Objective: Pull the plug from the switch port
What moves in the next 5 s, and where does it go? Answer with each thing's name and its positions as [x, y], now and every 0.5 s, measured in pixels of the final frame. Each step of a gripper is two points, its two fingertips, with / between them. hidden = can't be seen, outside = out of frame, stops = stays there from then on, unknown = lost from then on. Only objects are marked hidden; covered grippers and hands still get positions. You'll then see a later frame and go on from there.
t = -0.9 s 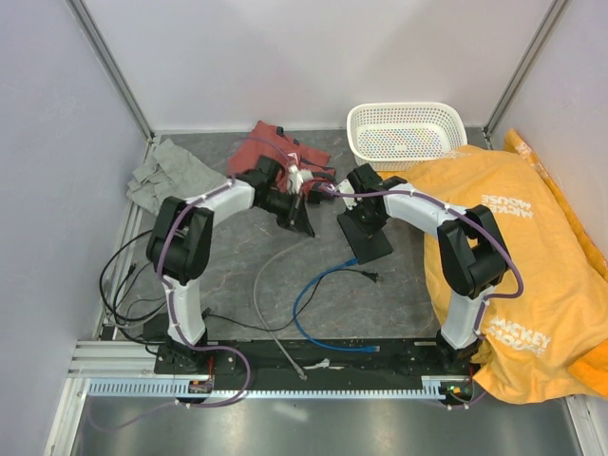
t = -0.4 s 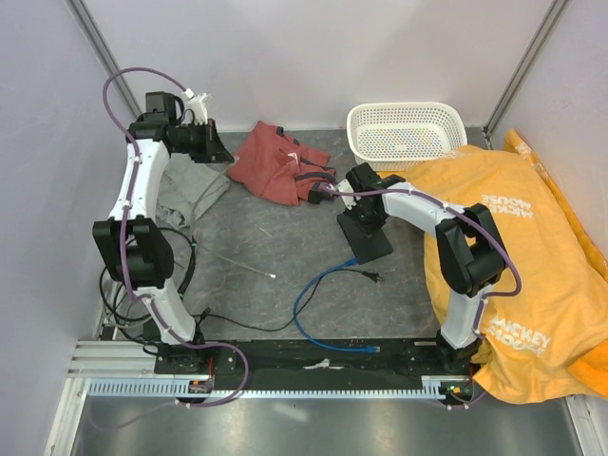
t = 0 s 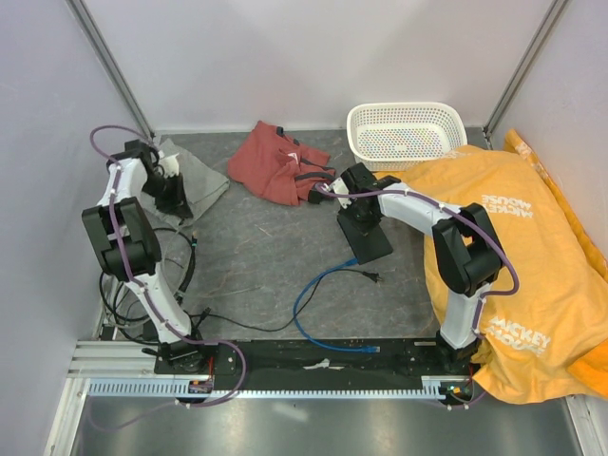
grey network cable: [173, 265] [186, 283] [181, 280] stops
blue network cable: [319, 314] [319, 314] [319, 314] [319, 314] [316, 313] [290, 306] stops
black network switch: [365, 236] [365, 236] [365, 236] [365, 236] [360, 235] [328, 236] stops
robot's left gripper: [191, 216]/[192, 216] [252, 184]/[258, 185] [310, 231]/[313, 230] [325, 223]/[327, 223] [321, 237]/[323, 236] [302, 225]/[304, 224] [300, 246]/[304, 243] [306, 257]/[310, 255] [309, 261]/[313, 260] [310, 262]/[313, 261] [314, 263]/[315, 263]
robot's right gripper: [363, 233]/[363, 233] [363, 233]/[363, 233] [365, 230]/[365, 230] [391, 230]/[391, 230] [386, 242]/[386, 242] [353, 232]/[353, 232] [337, 230]/[337, 230] [336, 241]/[336, 241] stops

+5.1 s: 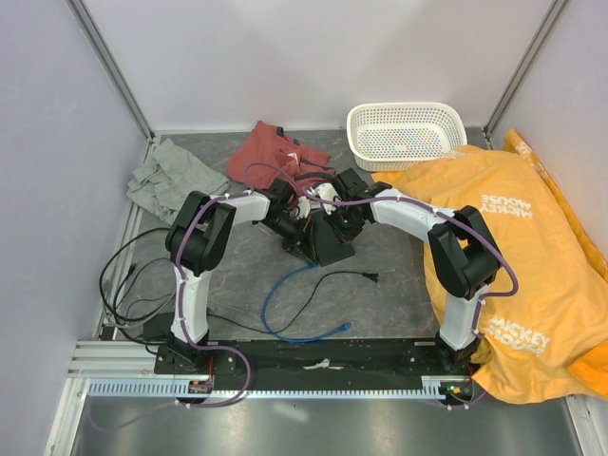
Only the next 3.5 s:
blue network cable: [291, 310] [291, 310] [291, 310] [280, 316] [227, 278] [164, 287] [169, 290] [169, 290]
robot's left gripper: [316, 263]/[316, 263] [316, 263]/[316, 263] [314, 263]/[314, 263] [289, 264]/[289, 264] [228, 206]/[228, 206] [152, 229]/[152, 229] [172, 199]/[191, 207] [225, 150]/[252, 165]
robot's right gripper: [338, 243]/[338, 243] [338, 243]/[338, 243] [338, 243]/[338, 243] [338, 243]/[338, 243] [338, 242]/[338, 242] [336, 239]/[336, 239] [330, 243]/[343, 227] [331, 200]/[354, 181]

